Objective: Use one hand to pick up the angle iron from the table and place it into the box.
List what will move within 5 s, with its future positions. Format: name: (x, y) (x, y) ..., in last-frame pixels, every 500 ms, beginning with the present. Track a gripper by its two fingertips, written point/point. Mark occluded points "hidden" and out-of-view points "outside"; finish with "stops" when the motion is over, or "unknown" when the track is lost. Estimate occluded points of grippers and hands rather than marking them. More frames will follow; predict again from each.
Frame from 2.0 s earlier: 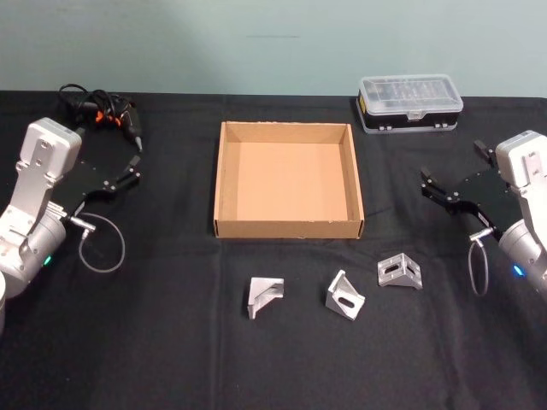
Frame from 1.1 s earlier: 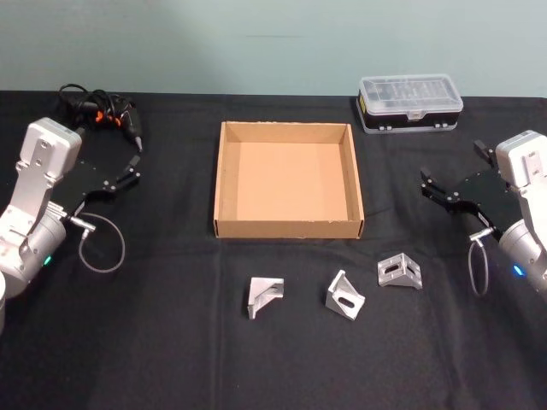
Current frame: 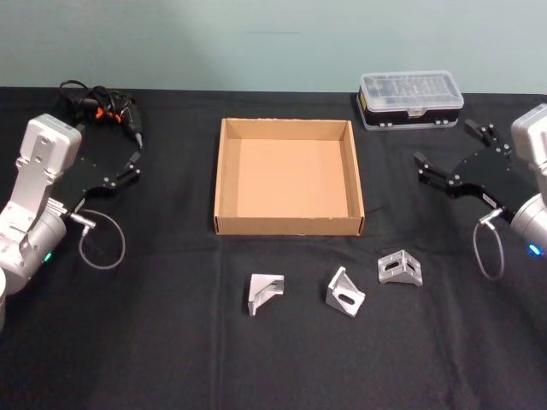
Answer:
silver angle bracket: (400, 270) (400, 270) (400, 270) (400, 270) (400, 270) (400, 270) (400, 270) (398, 268) (396, 266) (377, 223) (346, 153)
robot's right gripper: (419, 159)/(466, 127) (412, 134)/(453, 95) (389, 200)/(413, 158) (393, 252)/(407, 208) (401, 280)/(407, 233) (406, 291)/(409, 243) (401, 296)/(403, 248) (395, 283)/(398, 251) (394, 275)/(396, 253) (380, 237)/(382, 215) (348, 147)/(357, 126)

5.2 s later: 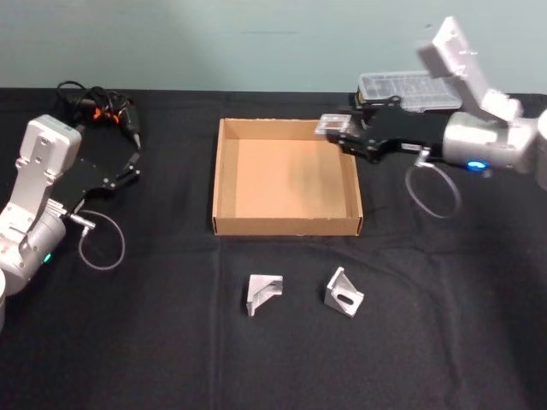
silver angle bracket: (334, 126) (318, 140) (320, 156) (320, 173) stops
robot's right gripper: (331, 135)/(341, 116) (313, 150)/(323, 133) (314, 160)/(327, 138) (311, 160)/(335, 124) (322, 143)/(350, 105) (341, 154)/(371, 112) (321, 241)/(348, 200) (315, 267)/(339, 226) (310, 284)/(331, 240) (315, 300)/(333, 254) (320, 311)/(336, 264)

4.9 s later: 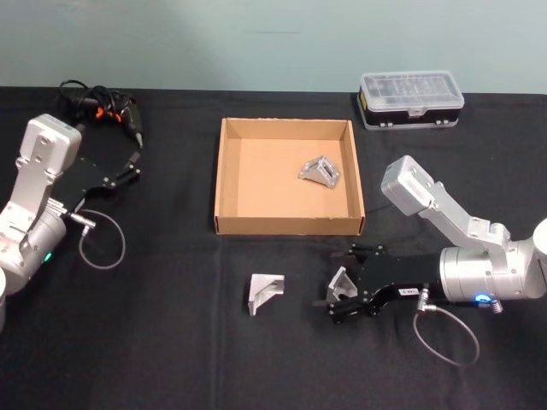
silver angle bracket: (344, 296) (343, 296) (342, 296) (333, 294) (323, 190) (304, 157) (291, 154) (284, 167) (280, 169) stops
robot's right gripper: (318, 310)/(335, 263) (323, 311)/(337, 268) (323, 300)/(330, 277) (314, 297)/(321, 273) (301, 192)/(313, 170) (283, 147)/(297, 128) (270, 151)/(284, 133) (267, 151)/(281, 134) (259, 159)/(286, 127) (261, 156)/(290, 122) (278, 126)/(309, 88)

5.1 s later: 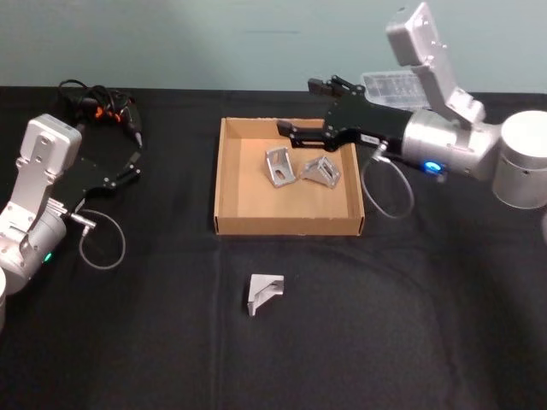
silver angle bracket: (264, 294) (264, 294) (264, 294) (264, 294) (264, 294) (264, 294) (264, 294) (262, 299) (257, 291) (259, 243) (291, 162)
robot's right gripper: (281, 129)/(310, 89) (290, 168)/(310, 117) (285, 227)/(298, 173) (286, 275)/(294, 221) (279, 306)/(282, 252) (273, 315)/(277, 262) (268, 315)/(271, 272) (267, 304)/(268, 286) (266, 295)/(266, 290) (261, 237)/(261, 232) (305, 155)/(307, 151)

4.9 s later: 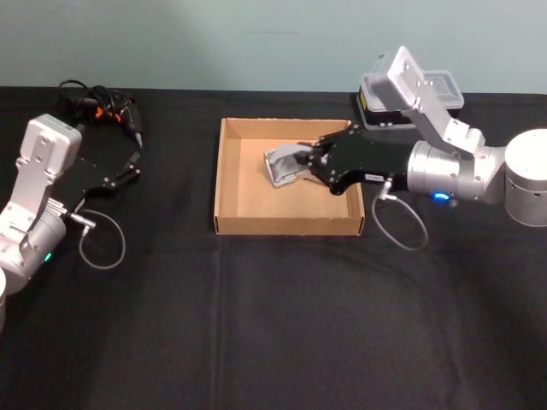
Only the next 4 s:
silver angle bracket: (286, 161) (309, 167) (309, 185) (307, 192) (305, 200) (303, 207) stops
robot's right gripper: (296, 158)/(298, 154) (318, 164)/(320, 160) (317, 183)/(319, 180) (309, 188)/(321, 169) (304, 198)/(327, 160) (316, 164)/(347, 124) (380, 129)/(425, 96) (432, 143)/(485, 119) (432, 144)/(485, 120)

